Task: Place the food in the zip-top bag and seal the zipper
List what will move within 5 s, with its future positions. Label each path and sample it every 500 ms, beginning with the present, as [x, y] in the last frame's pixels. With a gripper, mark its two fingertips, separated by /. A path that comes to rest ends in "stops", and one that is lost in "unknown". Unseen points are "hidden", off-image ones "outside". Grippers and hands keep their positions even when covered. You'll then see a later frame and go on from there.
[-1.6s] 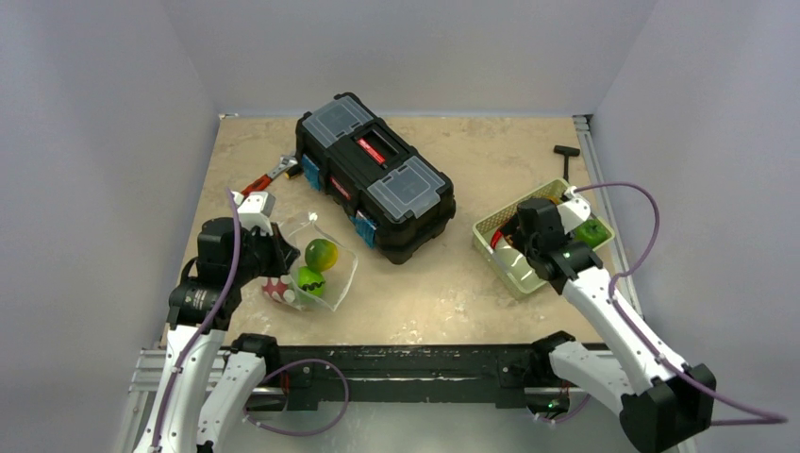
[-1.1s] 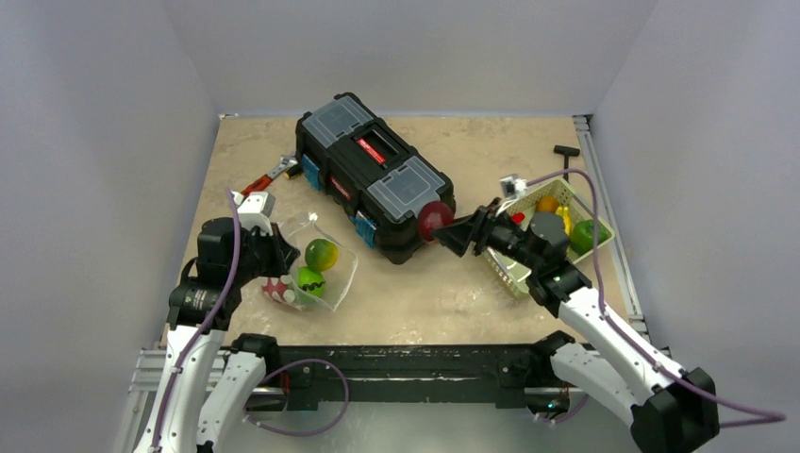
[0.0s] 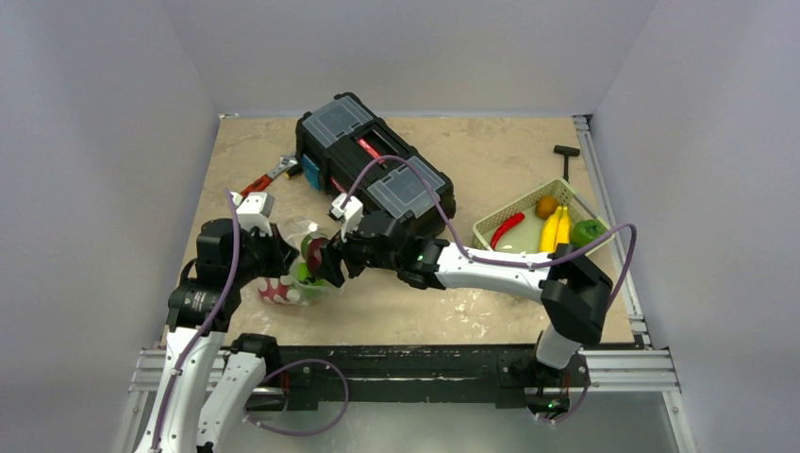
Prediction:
dark red apple: [320, 257] [325, 260] [330, 263] [304, 250] [311, 255] [322, 267] [321, 267] [319, 261] [314, 248] [309, 250] [308, 252]
green-yellow mango: [316, 250] [316, 252] [315, 254] hidden [309, 250] [306, 252] [306, 253] [305, 250] [302, 246] [298, 250] [295, 254]
robot's left gripper: [297, 251]/[297, 251] [298, 251]/[298, 251] [298, 251]/[298, 251] [301, 250]/[301, 250] [299, 249]/[299, 249] [294, 249]/[294, 249] [293, 248]/[293, 248] [290, 248]/[290, 248] [275, 247]/[275, 247] stops
robot's right gripper: [317, 270]/[334, 252] [309, 274]/[325, 254] [326, 277]/[343, 258] [297, 269]/[312, 248] [298, 273]/[318, 246] [313, 261]/[336, 233] [335, 269]/[355, 260] [341, 270]/[341, 270] [324, 259]/[324, 259] [323, 256]/[327, 253] [348, 234]/[363, 223]

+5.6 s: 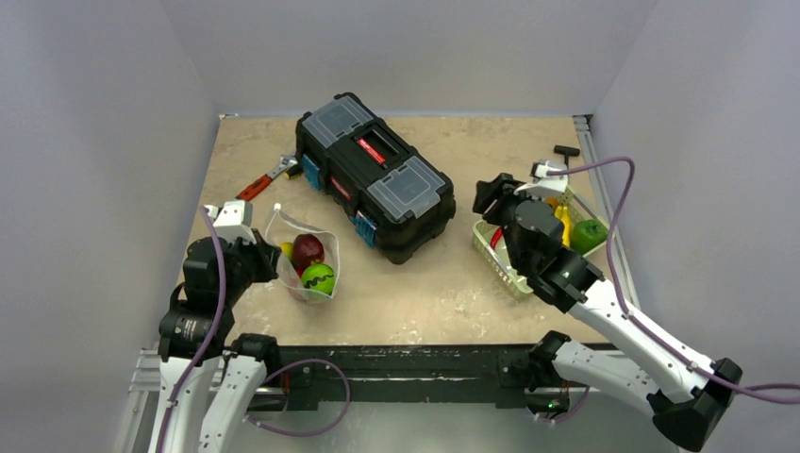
red chili pepper: [505, 229] [505, 229] [505, 229] [504, 231] [507, 232] [489, 230] [433, 221] [378, 228] [309, 266] [295, 263] [303, 266]
robot's right gripper: [477, 182]/[495, 186] [516, 207]/[528, 217] [502, 231]/[511, 238] [494, 232]/[502, 239] [503, 233]/[507, 236] [518, 211]/[522, 214] [461, 202]/[465, 202] [365, 239]/[368, 236] [312, 282]/[314, 279] [293, 275]/[295, 273] [302, 274]/[305, 272]

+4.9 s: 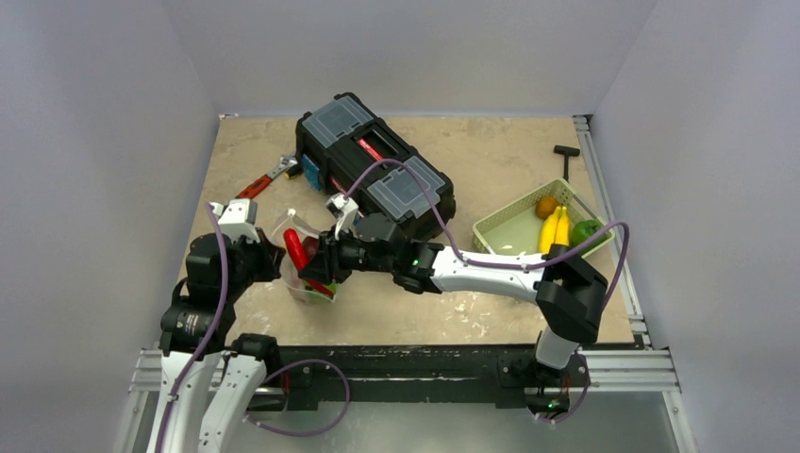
green bell pepper: [589, 235] [589, 235] [589, 235] [589, 235] [589, 235] [589, 235] hidden hidden hidden hidden [566, 190]
robot's right gripper: [300, 274]/[303, 272] [297, 272]/[308, 265] [306, 257]/[319, 246] [397, 187]/[412, 184] [521, 183]/[541, 199] [554, 202]/[576, 232] [563, 222]/[582, 252] [572, 221]/[589, 251] [577, 226]/[588, 247] [577, 215]/[588, 236] [547, 188]/[563, 204]

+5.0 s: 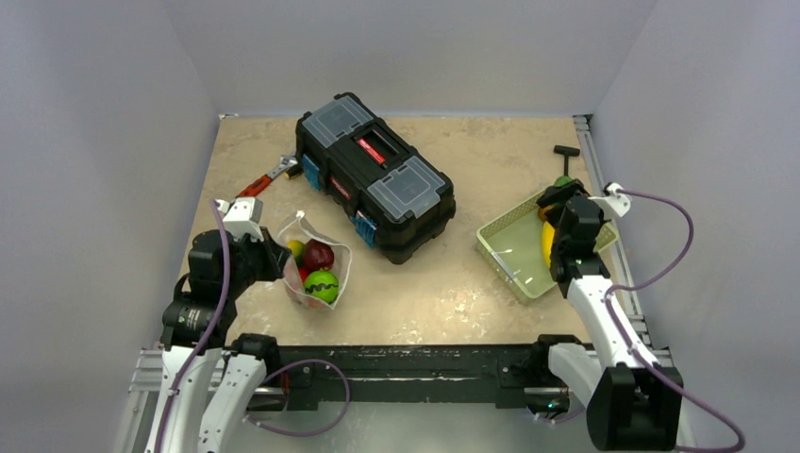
green bell pepper: [566, 190] [460, 184] [354, 231] [309, 263] [309, 267] [318, 266] [324, 265] stops
robot's right gripper: [551, 190]/[567, 207] [448, 197]/[463, 187] [359, 248]/[363, 226] [305, 288]/[312, 263] [310, 277]/[323, 254] [302, 270]/[319, 246] [301, 267]/[321, 240] [319, 263]/[340, 233] [337, 295]/[356, 271] [317, 299]/[336, 283] [330, 285]/[330, 285]

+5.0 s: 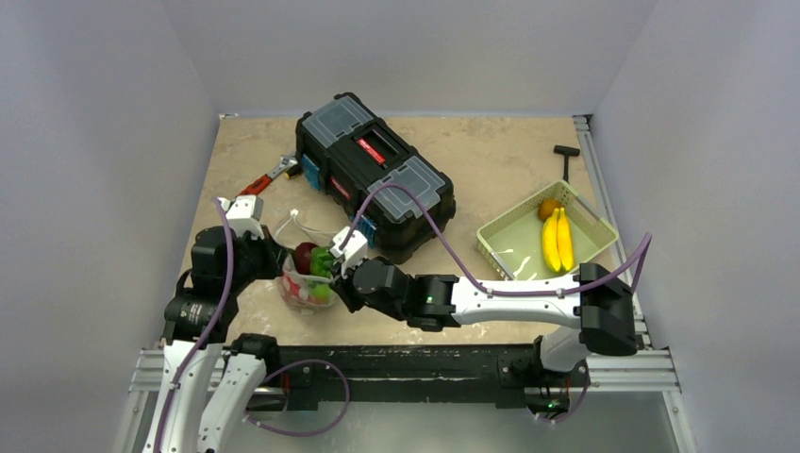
clear zip-top bag: [310, 263] [312, 272] [327, 294] [329, 295] [330, 296] [329, 297] [317, 286] [323, 277] [315, 280] [319, 282] [321, 284]
dark red apple: [308, 258] [313, 265] [331, 275] [332, 277] [334, 278] [334, 278] [334, 274] [335, 261] [340, 269] stops
red chili pepper: [300, 282] [304, 287] [327, 278] [329, 279] [330, 279] [330, 279] [304, 287] [317, 271] [296, 283] [307, 274] [318, 267]
green bell pepper: [325, 263] [322, 279] [334, 307] [334, 310] [334, 313] [333, 312] [311, 305] [328, 292] [312, 288] stops
small green striped watermelon: [319, 290] [315, 302] [317, 313] [319, 314] [320, 316] [319, 316] [306, 311] [316, 302] stops
robot's left gripper: [287, 249]/[287, 249] [302, 250]/[302, 250] [331, 260]/[331, 260] [332, 262]/[332, 262] [332, 263]/[332, 263] [333, 264]/[333, 264] [311, 257]/[325, 265] [300, 229]/[324, 250] [327, 216]/[349, 242] [323, 227]/[337, 244] [330, 249]/[330, 249]
robot's right gripper: [330, 284]/[330, 284] [309, 337]/[314, 319] [367, 284]/[385, 250] [375, 269]/[381, 247] [349, 288]/[351, 265] [347, 272]/[349, 262] [335, 254]/[335, 254] [331, 237]/[331, 237] [333, 233]/[333, 232] [335, 235]/[336, 235] [341, 240]/[342, 226]

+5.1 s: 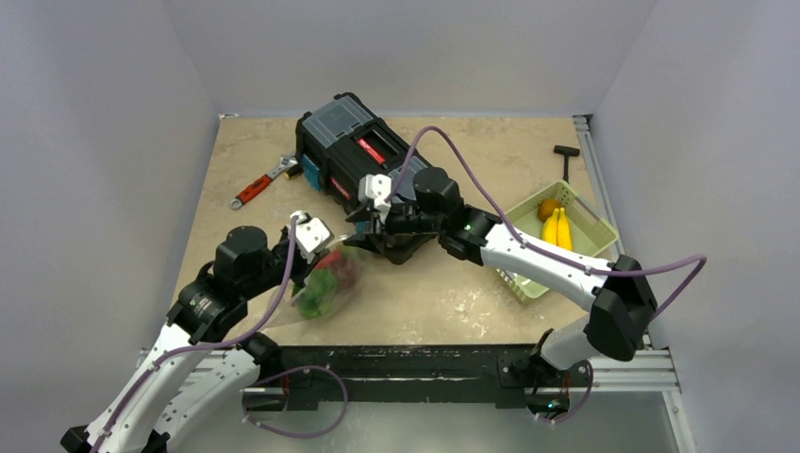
red chili pepper: [320, 267] [317, 272] [310, 281] stops
robot's right gripper: [344, 240]/[345, 224] [344, 258]/[344, 238] [334, 247]/[334, 246] [332, 250]/[332, 250] [343, 255]/[341, 232] [351, 250]/[351, 235] [344, 254]/[344, 242] [340, 251]/[339, 244] [340, 256]/[339, 244] [341, 257]/[340, 248] [338, 255]/[338, 255]

